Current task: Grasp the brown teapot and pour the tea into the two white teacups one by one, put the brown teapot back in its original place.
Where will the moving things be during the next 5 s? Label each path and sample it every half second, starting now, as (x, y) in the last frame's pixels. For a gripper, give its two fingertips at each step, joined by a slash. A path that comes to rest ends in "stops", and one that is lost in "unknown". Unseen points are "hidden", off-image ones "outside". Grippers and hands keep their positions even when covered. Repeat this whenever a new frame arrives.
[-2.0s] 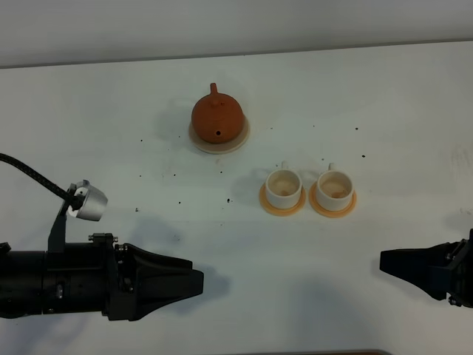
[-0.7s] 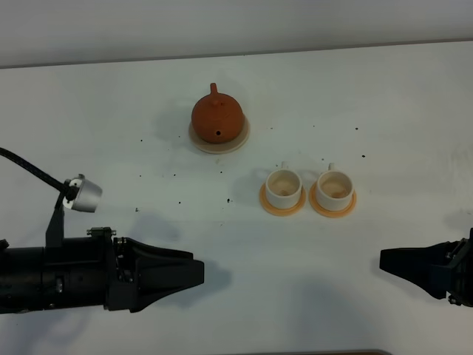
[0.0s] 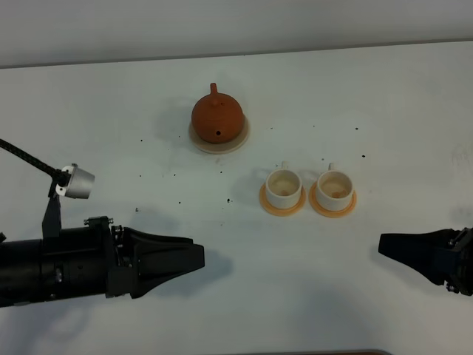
left gripper: (204, 256)/(193, 246) (199, 193)/(185, 184) (190, 125)/(174, 120) (224, 106)/(208, 101) (242, 104)/(225, 95) (237, 95)/(220, 83) (232, 71)/(220, 67) (241, 76)/(230, 75) (250, 81)/(239, 84) (229, 80)/(222, 77) (223, 87)/(216, 85)
right gripper: (379, 244)/(387, 240) (403, 219)/(411, 214) outside outside outside outside outside outside outside outside outside

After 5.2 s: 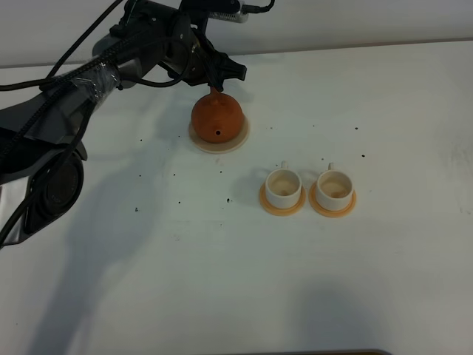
brown teapot: (217, 116) (216, 116) (214, 115) (210, 117) (207, 122) (208, 126) stops
left gripper: (220, 90)/(214, 88) (215, 92)/(209, 90) (209, 93)/(201, 91) (196, 96)/(178, 94) (184, 108)/(156, 105) (179, 122)/(152, 119) (182, 120)/(155, 113) (193, 103)/(168, 94) (191, 112)/(171, 103) (174, 140)/(164, 132) (179, 141)/(172, 135)

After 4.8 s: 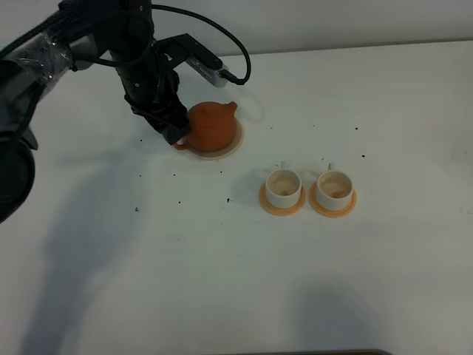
left gripper: (175, 143)/(169, 137) (183, 139)/(175, 134) (185, 143)/(176, 136) (187, 138)/(178, 132) (189, 134)/(181, 128) (187, 137)/(178, 131) (187, 138)/(179, 133) (188, 138)/(180, 134) (189, 138)/(182, 135) stops

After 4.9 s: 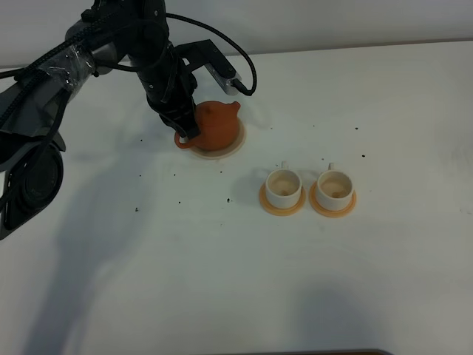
brown teapot: (211, 125) (217, 121) (214, 120) (213, 117) (220, 103) (242, 100) (276, 104) (300, 108) (311, 112) (310, 112) (308, 116)
left gripper: (190, 138)/(184, 135) (197, 128)/(190, 125) (194, 126)/(188, 123) (193, 124)/(186, 121) (195, 111)/(189, 108) (215, 105)/(210, 102) (246, 103)/(243, 99) (270, 102)/(269, 98) (283, 103)/(283, 98) stops

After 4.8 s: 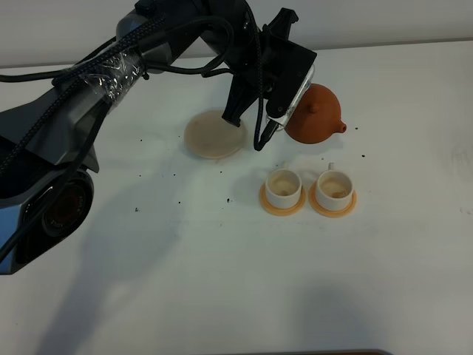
brown teapot: (310, 112) (305, 120) (304, 125) (308, 131) (311, 137) (312, 139) stops
left gripper: (285, 99)/(286, 95) (281, 102)/(284, 98) (283, 104)/(286, 100) (288, 108)/(291, 105) (291, 113)/(294, 109) (293, 114)/(296, 111) (295, 115)/(298, 112) (296, 115)/(299, 112) (298, 115)/(301, 111) stops

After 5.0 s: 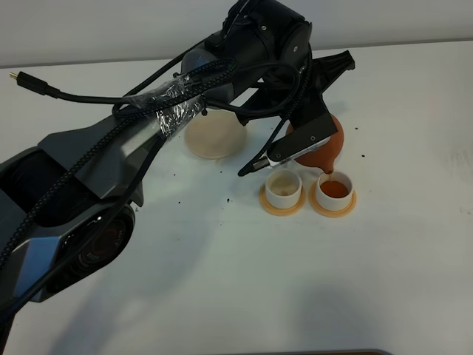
brown teapot: (315, 140) (316, 139) (317, 139) (318, 138) (319, 138) (318, 139) (317, 142) (316, 145) (311, 132) (306, 119) (308, 113)
left gripper: (299, 112)/(302, 109) (300, 112)/(303, 108) (302, 111)/(305, 107) (303, 110)/(306, 106) (304, 110)/(307, 106) (303, 111)/(306, 108) (302, 115)/(305, 112) (300, 119)/(303, 115) (289, 112)/(290, 108) (277, 105)/(277, 100) (276, 110)/(273, 105)

